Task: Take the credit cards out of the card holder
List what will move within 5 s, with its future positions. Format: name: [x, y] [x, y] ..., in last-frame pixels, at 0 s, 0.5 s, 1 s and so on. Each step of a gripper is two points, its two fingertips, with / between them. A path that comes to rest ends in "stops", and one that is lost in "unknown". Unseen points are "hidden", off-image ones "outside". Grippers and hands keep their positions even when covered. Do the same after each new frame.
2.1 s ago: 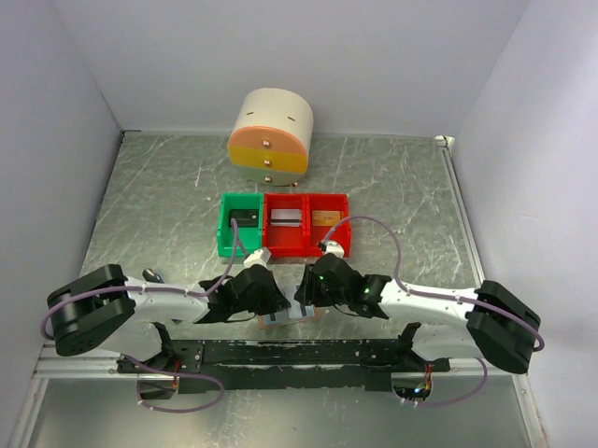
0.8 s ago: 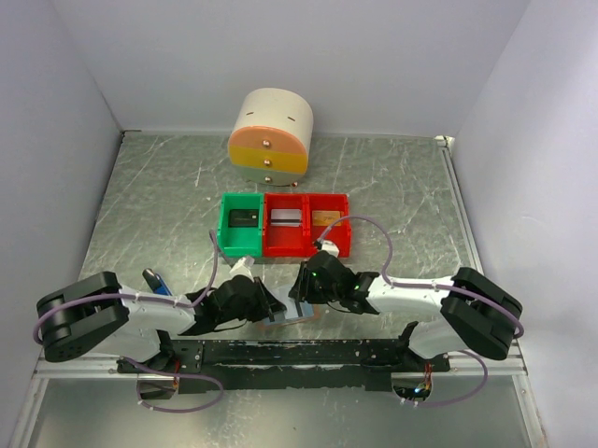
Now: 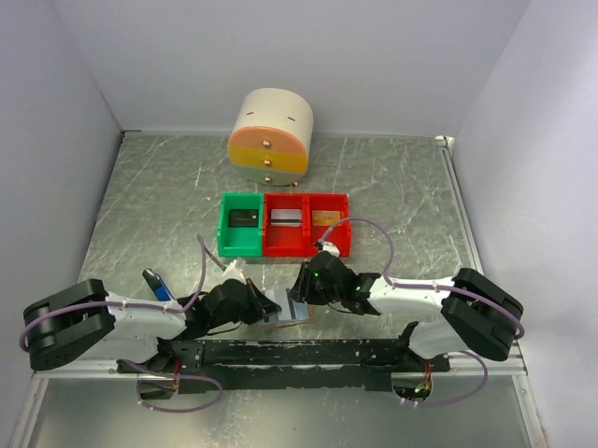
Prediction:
white card with black stripe: [286, 304] [283, 305] [283, 305] [283, 305] [282, 305] [278, 306] [277, 306] [278, 306] [273, 306] [264, 306] [250, 298]
robot's left gripper: [280, 307]/[280, 307] [278, 308]/[278, 308] [276, 309]/[278, 308] [276, 310]/[277, 310] [278, 310]/[278, 310] [269, 313]/[269, 313] [271, 312]/[271, 312] [274, 311]/[277, 309] [278, 310]/[278, 310] [267, 309]/[267, 309] [252, 301]/[252, 301]
robot's right gripper: [290, 295]/[300, 296] [291, 297]/[302, 297] [281, 299]/[291, 299] [280, 299]/[290, 299] [281, 298]/[291, 298] [281, 297]/[292, 298] [275, 295]/[285, 294] [277, 296]/[287, 297] [278, 295]/[288, 296] [291, 291]/[303, 291] [276, 289]/[286, 289]

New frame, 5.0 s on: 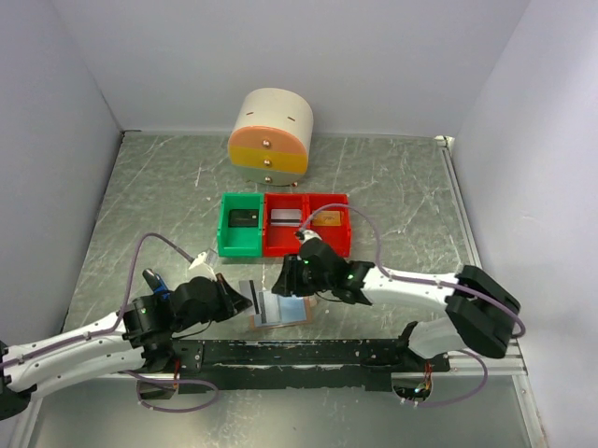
white card with black stripe: [249, 298] [257, 289] [266, 281] [272, 276] [270, 284] [273, 286] [273, 286] [274, 286] [275, 283] [287, 258] [304, 232]
robot's left gripper: [251, 301]/[251, 301] [248, 303]/[248, 303] [267, 304]/[267, 304] [273, 282]/[273, 282] [269, 289]/[269, 289] [272, 292]/[272, 292] [269, 293]/[270, 294] [268, 295]/[268, 295] [269, 294]/[269, 294] [259, 284]/[268, 284] [227, 289]/[249, 282]
robot's right gripper: [273, 290]/[283, 290] [274, 304]/[284, 303] [285, 288]/[299, 288] [312, 261]/[330, 262] [291, 278]/[302, 276] [280, 280]/[283, 279] [279, 280]/[280, 280] [280, 281]/[281, 280] [277, 288]/[278, 287] [290, 259]/[291, 259] [305, 230]/[306, 229]

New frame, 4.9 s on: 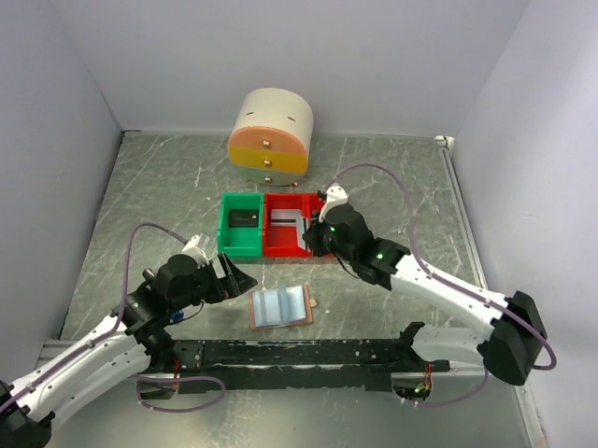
white card with black stripe: [304, 232] hidden hidden hidden hidden hidden hidden hidden [287, 217] stops
robot's left gripper: [234, 286]/[255, 280] [217, 292]/[241, 283] [212, 291]/[237, 282] [211, 290]/[236, 280] [209, 288]/[234, 278] [208, 286]/[233, 276] [208, 287]/[233, 276] [209, 287]/[234, 276] [222, 256]/[249, 245] [209, 282]/[234, 269] [194, 282]/[219, 266]
robot's right gripper: [304, 236]/[305, 236] [292, 222]/[293, 222] [290, 220]/[290, 220] [288, 213]/[288, 212] [288, 215]/[289, 213] [288, 213]/[289, 211] [293, 218]/[294, 213] [292, 219]/[296, 212] [280, 209]/[289, 206] [261, 274]/[270, 271] [249, 298]/[258, 294]

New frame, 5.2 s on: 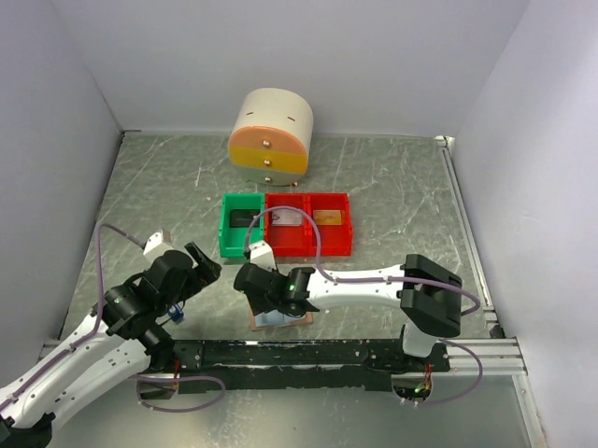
brown card holder with clear sleeves: [281, 307] [282, 307] [282, 307] [284, 306] [289, 306] [295, 305] [297, 303] [296, 304] [296, 306] stops
grey card with dark stripe: [269, 308] [269, 308] [269, 308] [271, 307] [278, 306] [284, 306] [286, 304] [285, 305] [285, 306] stops
robot's left gripper: [194, 282]/[218, 266] [194, 285]/[219, 269] [197, 285]/[223, 270] [203, 284]/[228, 271] [235, 280]/[258, 276] [275, 292]/[293, 294] [272, 288]/[291, 289] [248, 282]/[270, 279] [248, 289]/[268, 289] [261, 299]/[272, 300] [270, 307]/[279, 307]
robot's right gripper: [254, 303]/[267, 296] [256, 307]/[273, 299] [260, 304]/[268, 300] [269, 301]/[270, 301] [295, 292]/[296, 292] [309, 289]/[311, 289] [318, 280]/[326, 281] [289, 291]/[296, 290] [291, 301]/[296, 301] [294, 309]/[297, 309] [294, 310]/[296, 310]

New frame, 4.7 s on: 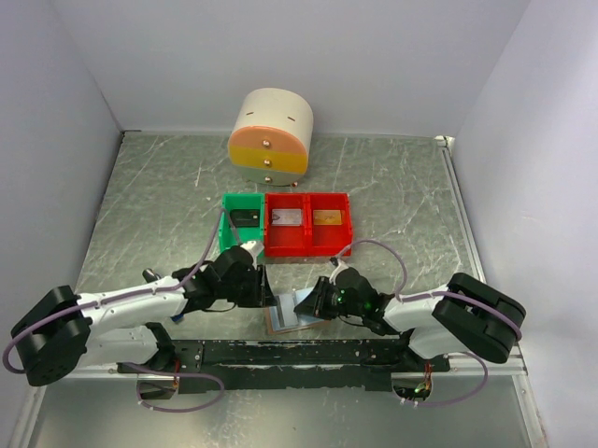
robot's left gripper: [267, 302]/[277, 303] [272, 316]/[278, 316] [273, 315]/[276, 315] [273, 315]/[277, 315] [283, 315]/[283, 315] [275, 314]/[279, 314] stops

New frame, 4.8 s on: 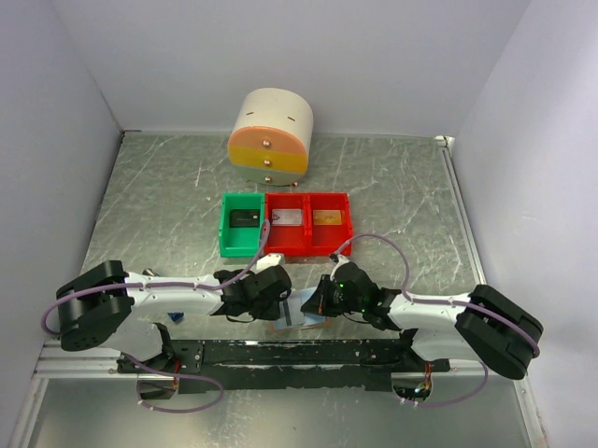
robot's left gripper: [276, 314]/[279, 314] [276, 313]/[279, 314] [276, 314]/[279, 314] [274, 312]/[283, 313] [279, 310]/[291, 310] stops

